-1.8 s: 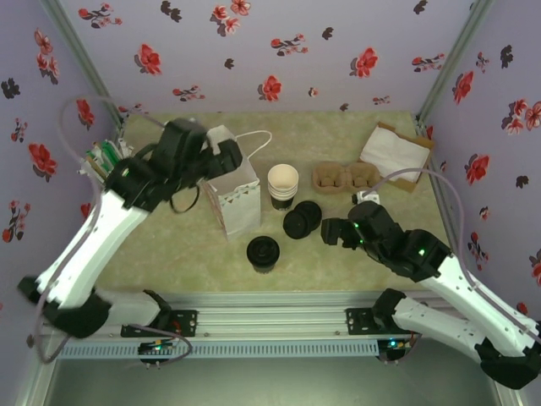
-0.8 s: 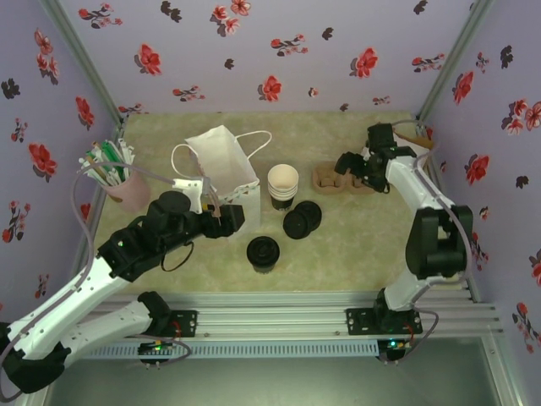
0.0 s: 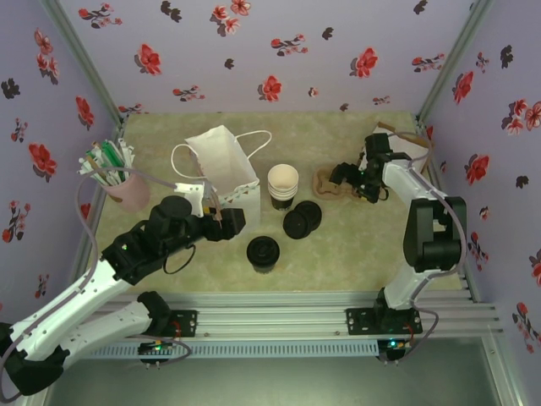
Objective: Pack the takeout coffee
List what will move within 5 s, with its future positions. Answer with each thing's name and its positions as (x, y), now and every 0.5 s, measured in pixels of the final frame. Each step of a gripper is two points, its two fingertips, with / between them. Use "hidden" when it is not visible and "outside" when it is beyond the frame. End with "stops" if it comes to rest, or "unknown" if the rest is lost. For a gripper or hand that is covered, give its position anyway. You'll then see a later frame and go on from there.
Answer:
brown pulp cup carrier: (347, 183) (347, 176) (346, 176) (346, 177) (347, 178) (348, 178) (347, 178) (346, 178) (348, 189) (350, 197) (351, 198)
brown pulp cup carrier: (347, 185) (347, 178) (346, 179) (346, 180) (347, 180) (348, 180) (347, 181) (346, 181) (348, 192) (350, 200) (351, 200)
robot's left gripper: (217, 210)/(244, 211) (222, 210)/(249, 211) (223, 209)/(250, 211) (223, 209)/(250, 211) (224, 210)/(251, 211) (224, 209)/(252, 210) (224, 208)/(252, 210) (226, 208)/(253, 209) (226, 208)/(254, 210) (225, 207)/(252, 209) (247, 202)/(275, 211)
robot's right gripper: (334, 183)/(358, 196) (326, 186)/(351, 198) (324, 193)/(352, 191) (331, 191)/(359, 183) (326, 174)/(354, 167) (328, 172)/(357, 174) (326, 184)/(354, 188) (324, 191)/(351, 195) (323, 207)/(351, 211) (323, 209)/(352, 213) (335, 187)/(366, 189)

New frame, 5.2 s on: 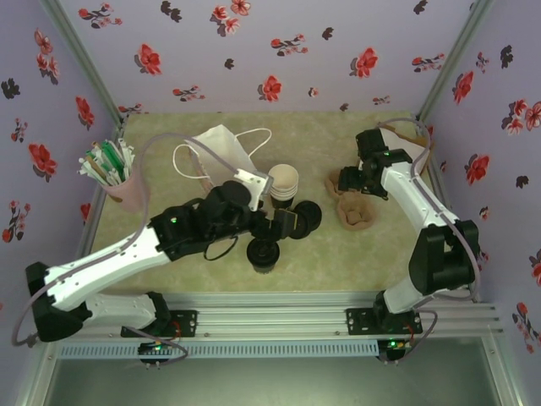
brown pulp cup carrier: (351, 198) (351, 198) (351, 198) (351, 198) (350, 198) (350, 199) (350, 200) (351, 204) (354, 207) (355, 194) (343, 171)
brown pulp cup carrier: (351, 200) (351, 200) (351, 200) (351, 201) (350, 201) (350, 201) (350, 203) (350, 209) (350, 214) stops
robot's left gripper: (264, 204)/(293, 216) (283, 211)/(312, 224) (284, 211)/(313, 224) (283, 213)/(312, 225) (283, 212)/(311, 225) (282, 212)/(311, 225) (282, 213)/(310, 226) (292, 213)/(315, 221) (320, 215)/(333, 218) (307, 201)/(333, 209) (205, 139)/(239, 138)
robot's right gripper: (345, 186)/(370, 190) (344, 190)/(362, 191) (343, 194)/(357, 195) (342, 197)/(355, 197) (343, 197)/(354, 198) (344, 198)/(354, 198) (345, 197)/(355, 197) (346, 205)/(356, 206) (350, 207)/(360, 210) (352, 189)/(363, 192) (340, 169)/(352, 170)

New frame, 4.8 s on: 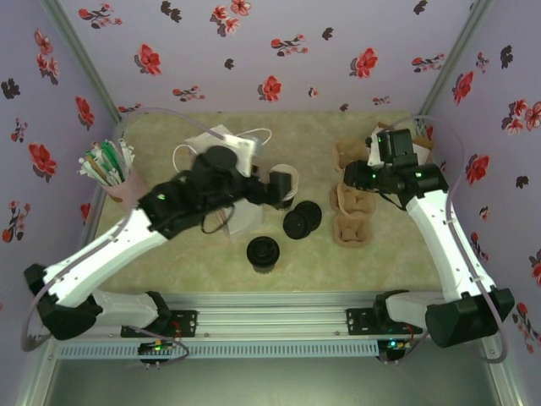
white paper bag: (227, 179) (227, 179) (227, 179) (227, 179) (231, 181) (236, 188) stops
brown pulp cup carrier: (354, 178) (326, 161) (279, 149) (233, 137) (227, 147) (231, 154) (236, 162) (237, 163) (237, 164) stops
robot's left gripper: (259, 169)/(290, 176) (159, 119)/(190, 107) (171, 125)/(183, 116) (191, 142)/(201, 134) (203, 160)/(213, 153) (213, 167)/(223, 160) (206, 164)/(222, 152) (190, 152)/(209, 137) (181, 159)/(201, 142) (171, 160)/(192, 143) (170, 166)/(189, 150)
robot's right gripper: (348, 175)/(359, 178) (320, 160)/(331, 160) (260, 149)/(271, 147) (225, 132)/(236, 131) (222, 142)/(233, 142) (228, 153)/(239, 152) (232, 161)/(243, 160) (232, 163)/(242, 162) (233, 164)/(243, 163) (228, 168)/(239, 167) (233, 164)/(244, 163)

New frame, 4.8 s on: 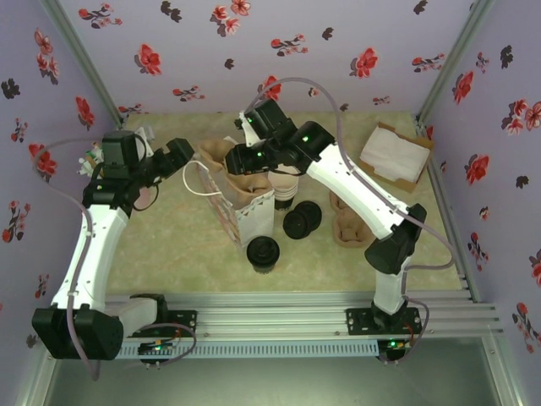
brown pulp cup carrier: (236, 168) (239, 168) (241, 168) (240, 173) (239, 176) (239, 174) (238, 171) (238, 170) (240, 173) (242, 177) (240, 183)
robot's left gripper: (171, 164)/(190, 148) (167, 168)/(186, 153) (179, 182)/(195, 172) (173, 186)/(192, 175) (173, 191)/(194, 180) (173, 195)/(194, 183) (174, 198)/(195, 186) (174, 198)/(195, 186) (176, 198)/(196, 187) (181, 197)/(200, 186) (172, 196)/(194, 184)
robot's right gripper: (229, 167)/(240, 166) (240, 164)/(251, 162) (235, 171)/(246, 168) (238, 172)/(249, 168) (232, 171)/(243, 168) (230, 170)/(240, 168) (230, 173)/(240, 171) (231, 172)/(240, 169) (231, 175)/(241, 172) (235, 178)/(244, 175) (234, 184)/(243, 181)

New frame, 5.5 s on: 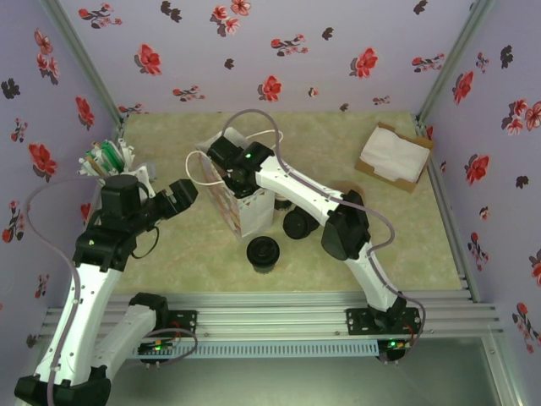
robot's left gripper: (172, 198)/(193, 186) (172, 199)/(193, 186) (171, 199)/(193, 186) (165, 197)/(188, 183) (158, 198)/(180, 186) (166, 209)/(186, 196) (169, 217)/(190, 202) (191, 225)/(206, 214) (196, 234)/(210, 226) (203, 246)/(218, 237) (223, 263)/(236, 259)
robot's right gripper: (235, 193)/(244, 190) (235, 199)/(247, 194) (229, 192)/(247, 185) (224, 169)/(249, 161) (238, 165)/(272, 152) (283, 195)/(316, 181) (301, 200)/(334, 192) (312, 197)/(345, 193) (297, 227)/(324, 217) (281, 240)/(308, 228) (281, 238)/(310, 227)

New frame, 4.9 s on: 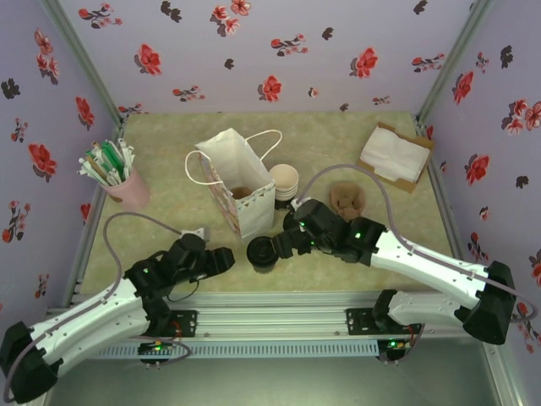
coffee cup with black lid: (263, 255) (266, 254) (271, 253) (277, 252) (277, 254) (277, 255) (278, 255) (278, 255) (279, 255) (298, 261) (304, 265)
robot's left gripper: (220, 261)/(233, 256) (238, 269)/(251, 266) (246, 268)/(259, 266) (260, 270)/(273, 269) (251, 272)/(268, 270) (223, 265)/(243, 263) (212, 264)/(233, 262) stops
robot's right gripper: (279, 241)/(307, 228) (289, 230)/(320, 223) (290, 238)/(319, 229) (286, 243)/(313, 233) (279, 247)/(307, 236) (272, 249)/(301, 240) (266, 251)/(294, 241) (265, 253)/(293, 242) (268, 253)/(293, 243) (287, 259)/(311, 249) (295, 264)/(322, 254)

